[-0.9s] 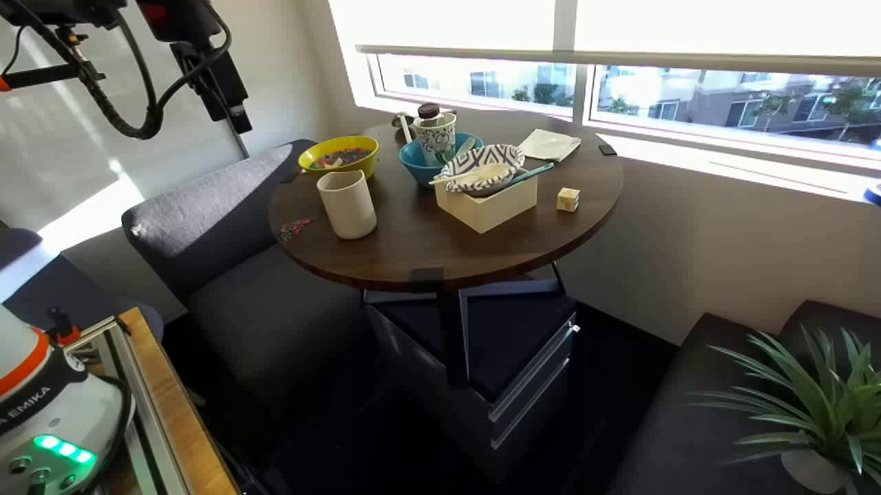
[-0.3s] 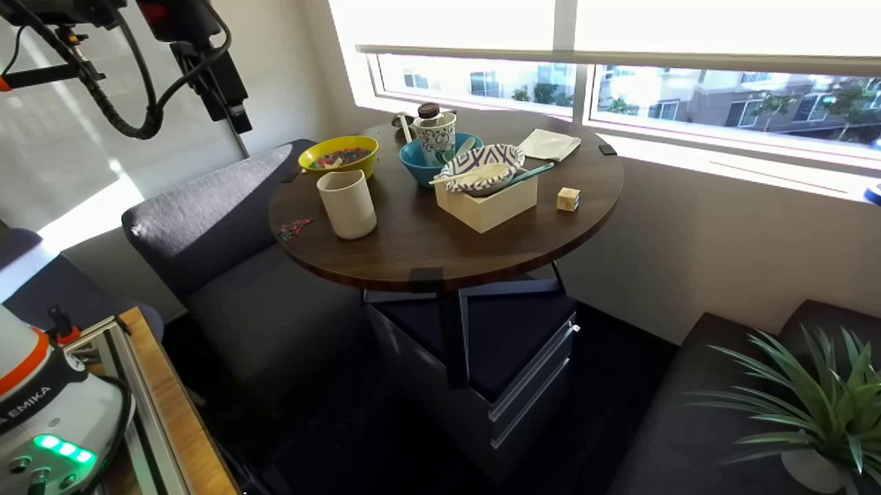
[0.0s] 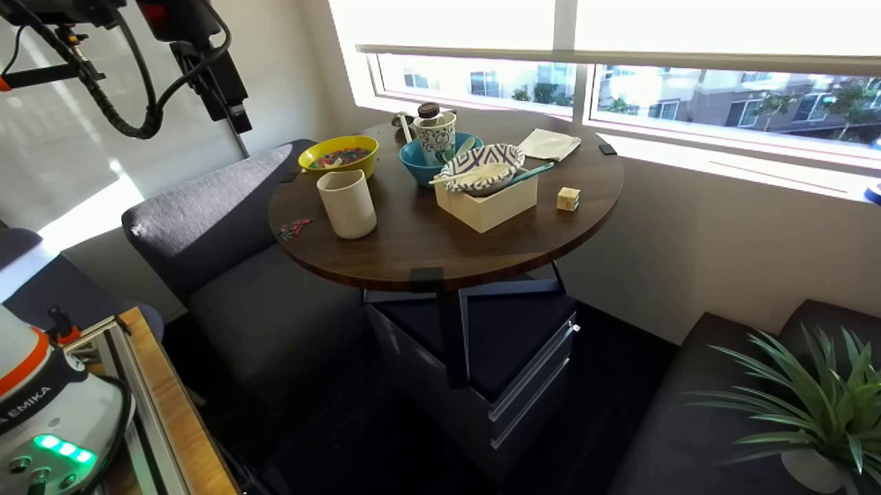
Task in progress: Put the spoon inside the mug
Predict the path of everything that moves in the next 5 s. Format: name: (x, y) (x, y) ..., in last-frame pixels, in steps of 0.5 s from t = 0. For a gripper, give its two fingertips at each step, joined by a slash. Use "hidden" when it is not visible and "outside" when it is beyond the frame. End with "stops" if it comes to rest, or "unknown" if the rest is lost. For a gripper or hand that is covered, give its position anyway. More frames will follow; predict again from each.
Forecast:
gripper: (245, 131)/(222, 121) (245, 131)/(222, 121) (245, 131)/(222, 120) (262, 132)/(236, 103) (276, 142)/(256, 110) (308, 125)/(300, 91) (335, 138)/(331, 113) (334, 155)/(329, 133) (340, 167)/(335, 144) (347, 171)/(332, 147) (364, 166)/(339, 150)

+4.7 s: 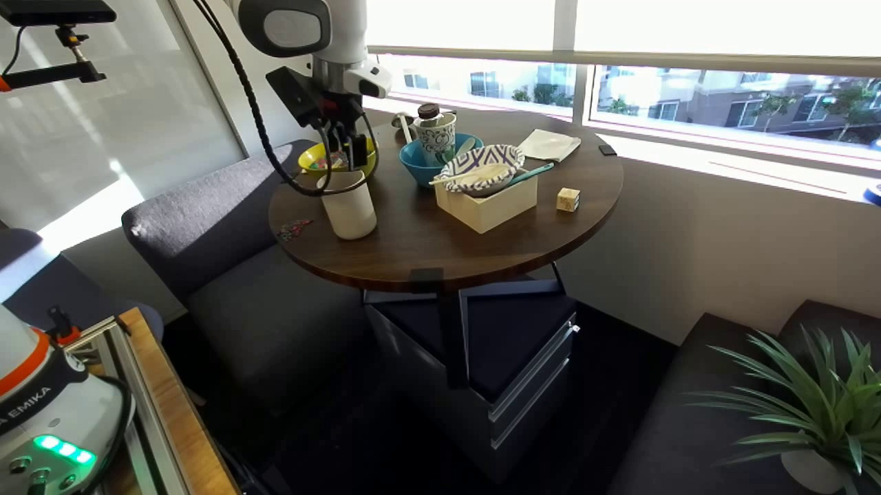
white plastic spoon: (339, 164) (339, 164) (339, 164) (339, 164) (339, 164) (339, 164) (344, 159) (337, 153) (325, 146) (313, 139) (321, 158)
gripper: (352, 178)/(334, 154) (371, 143)/(340, 134) (363, 130)/(325, 133) (350, 144)/(309, 152) (362, 158)/(321, 168) (354, 169)/(330, 174) (344, 165)/(341, 166) (342, 138)/(339, 138) (340, 134)/(337, 134) (294, 139)/(291, 139) (278, 148)/(275, 148)

